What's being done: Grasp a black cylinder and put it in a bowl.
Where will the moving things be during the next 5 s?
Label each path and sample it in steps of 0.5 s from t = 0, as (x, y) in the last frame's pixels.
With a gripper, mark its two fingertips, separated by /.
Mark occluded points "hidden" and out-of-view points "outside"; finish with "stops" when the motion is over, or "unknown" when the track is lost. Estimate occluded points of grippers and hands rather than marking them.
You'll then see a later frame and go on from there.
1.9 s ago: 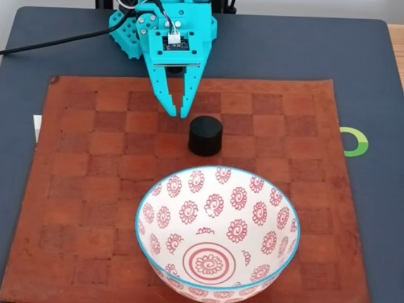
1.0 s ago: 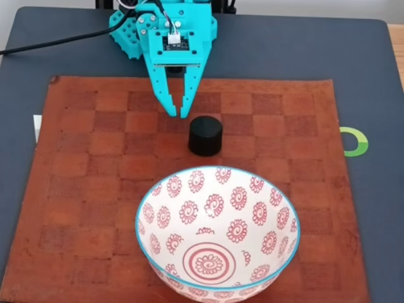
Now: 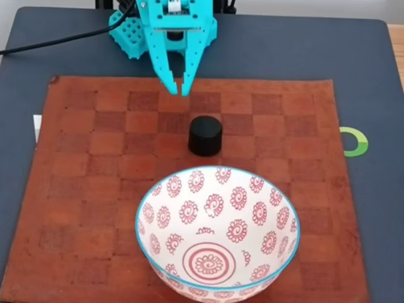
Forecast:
black cylinder: (205, 136) (205, 136) (205, 136) (205, 136) (205, 136) (205, 136) (205, 136) (205, 136) (204, 136) (204, 136) (198, 128)
turquoise gripper: (175, 94)/(184, 95) (172, 70)/(182, 72) (145, 81)/(182, 77) (156, 96)/(213, 87) (174, 128)/(233, 116) (180, 139)/(238, 126) (180, 144)/(236, 130) (180, 145)/(232, 132) (181, 146)/(226, 133) (184, 146)/(222, 134) (180, 137)/(216, 126)

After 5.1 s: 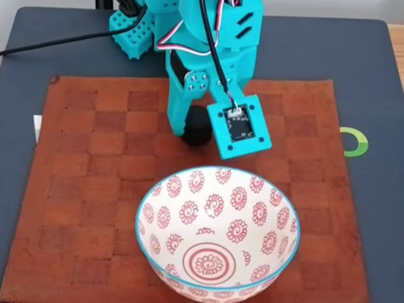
black cylinder: (197, 126) (192, 100) (179, 92) (173, 109) (191, 153) (209, 197) (227, 262) stops
turquoise gripper: (179, 134)/(214, 124) (174, 110)/(210, 99) (160, 102)/(197, 93) (154, 119)/(193, 110) (171, 160)/(212, 148) (188, 201)/(231, 186) (192, 213)/(236, 199) (204, 178)/(217, 176) (179, 110)/(189, 111) (173, 80)/(183, 81) (171, 79)/(181, 80)

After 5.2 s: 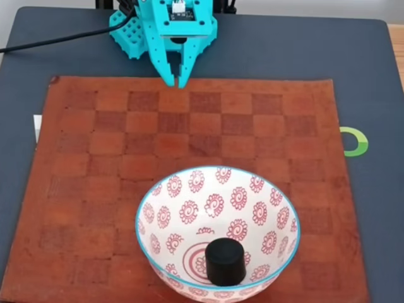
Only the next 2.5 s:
turquoise gripper: (171, 86)/(181, 88) (171, 97)/(180, 99) (170, 109)/(180, 111) (170, 116)/(179, 117) stops

